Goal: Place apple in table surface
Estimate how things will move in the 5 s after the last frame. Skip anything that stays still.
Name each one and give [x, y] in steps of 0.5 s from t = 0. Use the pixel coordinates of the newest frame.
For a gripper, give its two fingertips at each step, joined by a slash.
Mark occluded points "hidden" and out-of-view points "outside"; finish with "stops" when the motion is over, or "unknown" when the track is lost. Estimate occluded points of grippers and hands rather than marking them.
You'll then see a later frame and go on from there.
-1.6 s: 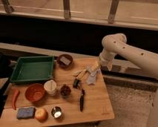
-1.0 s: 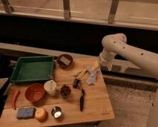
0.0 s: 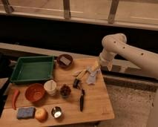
robot's right gripper: [94, 71]/[109, 70] [91, 69]/[106, 67] [81, 69]/[96, 65] [63, 77]/[77, 67] [55, 86]/[67, 72] [53, 87]/[65, 73] [36, 98]/[47, 81] [26, 113]/[37, 93] [26, 113]/[37, 94] [28, 120]/[39, 101] [31, 122]/[43, 105]

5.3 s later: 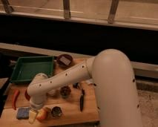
red-yellow apple: [41, 114] [41, 114] [41, 114] [41, 114] [40, 110] [43, 99] [60, 92] [78, 87] [84, 85] [86, 84] [88, 83]
robot's right gripper: [32, 121]/[44, 104] [35, 122]/[46, 106] [39, 119]/[46, 109] [42, 114]/[43, 112] [41, 111]/[42, 110] [44, 100]/[44, 99] [59, 91]/[60, 90] [79, 87]/[80, 87] [86, 84]/[87, 83] [87, 84]/[87, 83] [89, 82]/[90, 82]

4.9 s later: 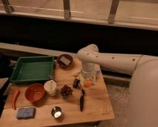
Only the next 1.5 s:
red-yellow apple: [87, 83] [93, 85] [97, 88] [93, 88]
robot's right gripper: [88, 83]/[89, 82] [94, 84]/[95, 83] [95, 87]/[100, 86] [86, 88]/[100, 86]

